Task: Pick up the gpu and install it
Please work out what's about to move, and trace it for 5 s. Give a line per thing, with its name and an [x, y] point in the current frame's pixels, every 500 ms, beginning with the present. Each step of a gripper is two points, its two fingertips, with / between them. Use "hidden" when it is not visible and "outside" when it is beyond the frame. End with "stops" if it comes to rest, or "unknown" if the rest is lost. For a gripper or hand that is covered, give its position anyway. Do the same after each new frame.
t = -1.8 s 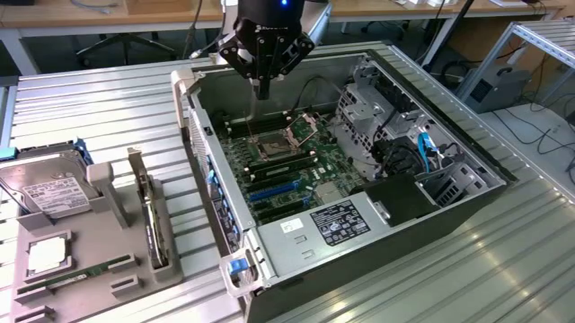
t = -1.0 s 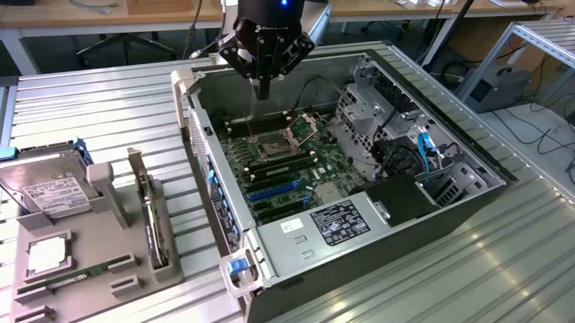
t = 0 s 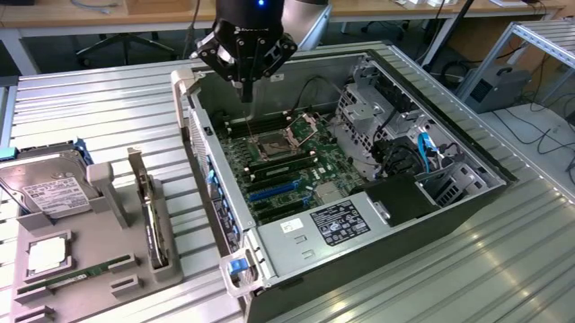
gripper: [244, 96]/[244, 96] [228, 99]/[228, 99] [219, 101]/[219, 101] [202, 104]/[201, 104] [185, 107]/[184, 107] [164, 110]/[163, 110] [148, 113]/[148, 113] [136, 115]/[135, 115] [128, 116]/[127, 116] stops

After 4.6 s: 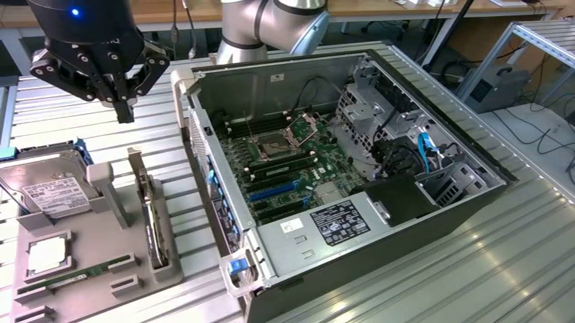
gripper: [128, 117]/[127, 117] [127, 118]/[126, 118] [125, 125]/[124, 125] [124, 131]/[124, 131] [125, 140]/[124, 140] [126, 149]/[126, 149] [127, 157]/[126, 157] [127, 161]/[126, 161] [124, 162]/[123, 162] stops

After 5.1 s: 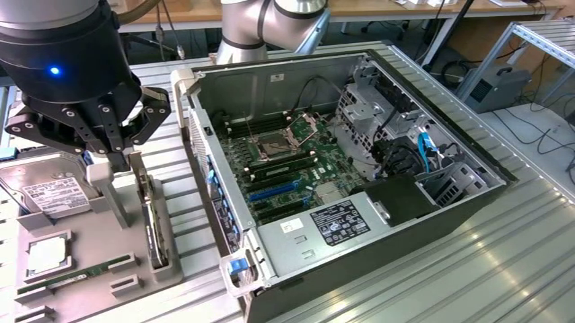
gripper: [124, 165]/[123, 165] [124, 165]/[123, 165] [133, 164]/[114, 167] [138, 168]/[113, 172] [141, 175]/[117, 180] [146, 187]/[122, 192] [147, 191]/[124, 195] stops

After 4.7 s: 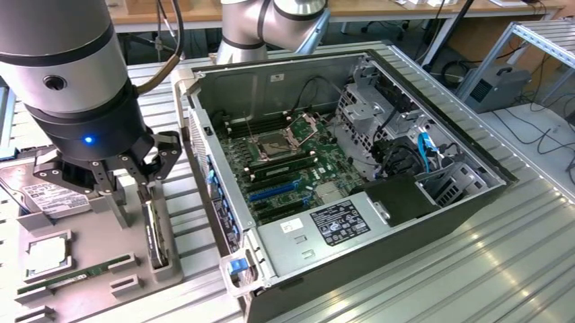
gripper: [148, 193]/[125, 198] [148, 194]/[125, 199] [148, 195]/[125, 199] [150, 199]/[128, 204] [151, 202]/[129, 207] [153, 208]/[132, 213] [154, 210]/[133, 215] [155, 210]/[134, 215] [156, 210]/[135, 215] stops

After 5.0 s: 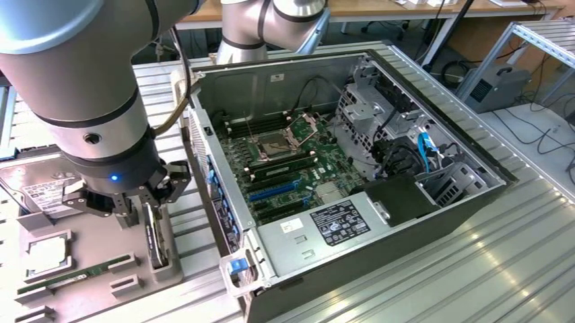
gripper: [159, 213]/[138, 217] [161, 216]/[141, 220] [164, 215]/[138, 221] [165, 218]/[140, 224] [166, 221]/[142, 227] [166, 220]/[142, 226] [165, 221]/[141, 227] [163, 222]/[145, 226] stops

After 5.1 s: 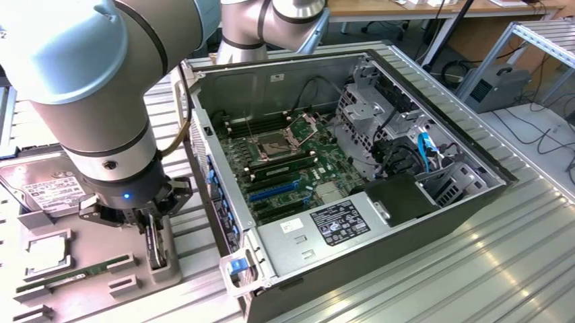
graphics card: [149, 216] [149, 216] [148, 213] [146, 207] [142, 198] [138, 189] [134, 176] [130, 164] [125, 152] [123, 144] [129, 142]
gripper: [160, 222]/[148, 225] [160, 222]/[148, 225] [160, 222]/[148, 225] [156, 212]/[143, 215] [153, 201]/[139, 205] [148, 190]/[134, 193] [144, 176]/[128, 179] [140, 163]/[123, 166] [133, 145]/[116, 148] [131, 138]/[113, 141] [130, 136]/[112, 139]

